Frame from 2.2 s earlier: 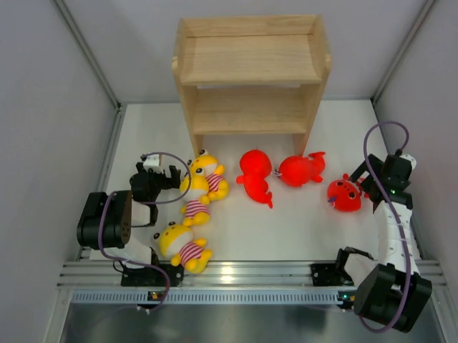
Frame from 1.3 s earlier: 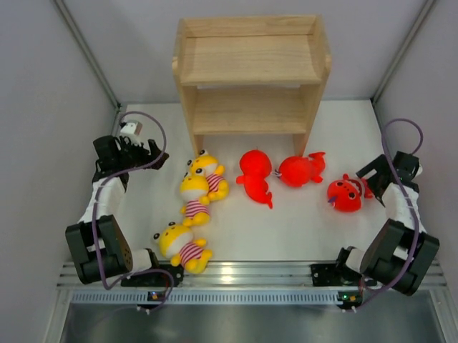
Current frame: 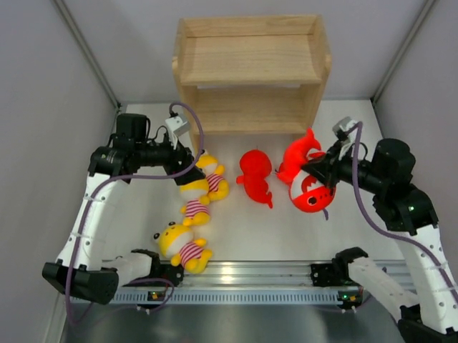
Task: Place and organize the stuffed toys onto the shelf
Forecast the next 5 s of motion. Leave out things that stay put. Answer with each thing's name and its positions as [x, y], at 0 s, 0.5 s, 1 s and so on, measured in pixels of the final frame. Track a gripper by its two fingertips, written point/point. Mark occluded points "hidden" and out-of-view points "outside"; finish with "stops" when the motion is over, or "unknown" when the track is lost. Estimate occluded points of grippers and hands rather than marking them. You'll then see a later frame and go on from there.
red shark plush: [308, 177] [256, 189] [237, 186] [237, 155] [238, 127] [241, 119] [249, 103] [252, 69] [258, 40] [251, 40] [252, 41]
robot's left gripper: [195, 159]/[206, 176] [216, 163]/[221, 185] [222, 173]/[222, 173] [217, 138]/[217, 138] [212, 99]/[212, 99] [217, 100]/[217, 100] [218, 104]/[220, 104] [176, 103]/[200, 119] [173, 109]/[196, 125] [181, 111]/[202, 128] [172, 114]/[194, 129]
robot's right gripper: [302, 163]/[302, 163] [235, 181]/[235, 180] [233, 191]/[232, 185] [251, 167]/[264, 146] [217, 155]/[242, 133] [207, 135]/[231, 116] [230, 111]/[231, 110] [258, 72]/[259, 71] [247, 64]/[247, 55] [258, 76]/[270, 40] [242, 47]/[272, 43]

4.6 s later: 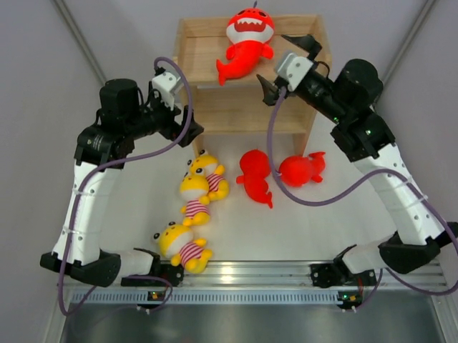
red shark plush: [248, 41] [255, 41] [269, 39] [285, 39] [294, 40] stops
red shark plush: [301, 169] [301, 169] [301, 169] [301, 169] [301, 169] [301, 169] [299, 170] [281, 170] [234, 166] [229, 158] [229, 154]
robot's left gripper: [181, 111]/[203, 128] [174, 115]/[195, 130] [175, 116]/[195, 133] [175, 116]/[195, 133] [174, 118]/[194, 136] [180, 125]/[198, 143] [182, 131]/[199, 149] [184, 142]/[200, 159] [206, 152]/[215, 178] [215, 165]/[215, 166] [216, 155]/[217, 158]
robot's right gripper: [257, 73]/[280, 37] [231, 52]/[261, 53] [255, 54]/[257, 54] [292, 48]/[295, 48] [280, 61]/[317, 51] [319, 143]/[352, 145] [289, 177]/[313, 171] [290, 171]/[290, 171] [236, 172]/[237, 171] [225, 166]/[228, 163] [261, 184]/[274, 152]

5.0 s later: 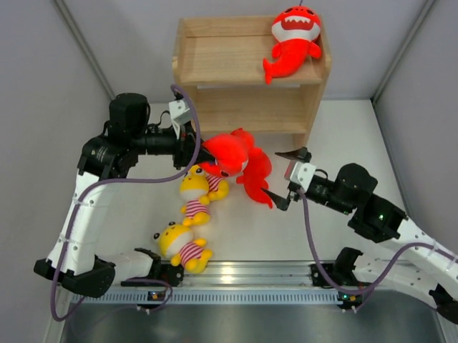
red shark plush: [229, 153] [231, 169] [226, 145] [242, 54] [241, 34] [240, 42] [244, 48] stops
red shark plush: [255, 176] [255, 176] [255, 176] [255, 176] [255, 176] [255, 176] [255, 176] [255, 176] [255, 176] [242, 159] [210, 110]
robot's left gripper: [216, 154]/[216, 156] [216, 168]/[216, 171] [207, 139]/[213, 161] [142, 85]/[175, 109] [150, 89]/[181, 112] [151, 91]/[182, 115] [153, 93]/[183, 118] [164, 125]/[188, 149] [167, 142]/[188, 164] [168, 142]/[188, 165] [152, 126]/[176, 154]
robot's right gripper: [260, 186]/[273, 153] [245, 171]/[251, 141] [238, 154]/[239, 151] [236, 69]/[238, 69] [221, 73]/[225, 74] [228, 56]/[247, 62] [245, 63]/[269, 67] [231, 154]/[251, 136] [246, 202]/[267, 188] [257, 194]/[258, 193] [212, 134]/[212, 134]

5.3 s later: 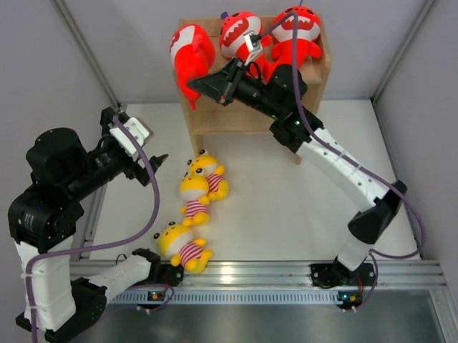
red shark plush: [245, 49] [245, 49] [247, 50] [249, 51] [248, 51] [250, 52] [252, 53] stops
red shark plush: [192, 60] [198, 46] [202, 50] [204, 51] [201, 48] [203, 51] [205, 53] [205, 51] [204, 47] stops
robot's left gripper: [141, 124]/[167, 153] [144, 125]/[169, 154] [146, 126]/[171, 155] [154, 127]/[176, 157] [151, 129]/[174, 159] [154, 127]/[176, 157] [190, 91]/[210, 116] [200, 90]/[204, 94] [194, 81]/[196, 83] stops
robot's right gripper: [188, 83]/[189, 83] [187, 62]/[189, 63] [194, 68]/[205, 78] [210, 67]/[211, 68] [197, 57]/[200, 61] [197, 66]/[212, 78] [199, 67]/[215, 80] [208, 70]/[223, 83] [214, 70]/[228, 80] [258, 81]/[277, 83] [265, 87]/[277, 88]

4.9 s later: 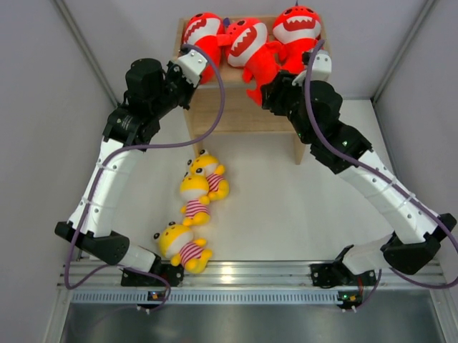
red shark plush: [254, 55] [252, 51] [251, 44] stops
yellow plush in striped shirt: [209, 174] [209, 174] [209, 174] [209, 174] [209, 174] [209, 174] [210, 174] [224, 172] [247, 133] [267, 112] [282, 107]
yellow plush in striped shirt: [195, 197] [195, 197] [195, 197] [195, 197] [195, 197] [195, 197] [195, 197] [200, 200] [216, 200] [223, 199] [223, 199]
robot's left gripper: [196, 80]/[199, 82] [197, 80]/[201, 83] [197, 79]/[202, 83] [186, 73]/[207, 92] [160, 106]/[184, 132] [146, 178]/[167, 195] [148, 194]/[167, 208] stops
robot's right gripper: [263, 86]/[279, 87] [259, 80]/[262, 81] [250, 70]/[250, 70] [244, 66]/[261, 75] [242, 114]/[267, 108] [211, 200]/[227, 185] [216, 192]/[228, 183] [232, 186]/[232, 185] [272, 129]/[273, 129] [285, 126]/[286, 126] [285, 120]/[299, 120]

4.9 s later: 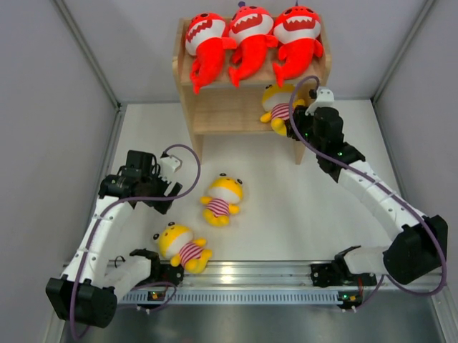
yellow plush in striped shirt: [223, 199] [223, 199] [223, 199] [223, 198] [224, 171] [230, 124] [242, 111] [245, 107] stops
robot's right gripper: [288, 121]/[296, 121] [288, 126]/[312, 122] [224, 231]/[233, 211] [221, 217]/[221, 217] [227, 174]/[227, 174] [241, 138]/[241, 138] [253, 122]/[253, 121] [255, 123]/[261, 101] [233, 169]/[240, 136] [211, 262]/[204, 236] [197, 256]/[196, 252]

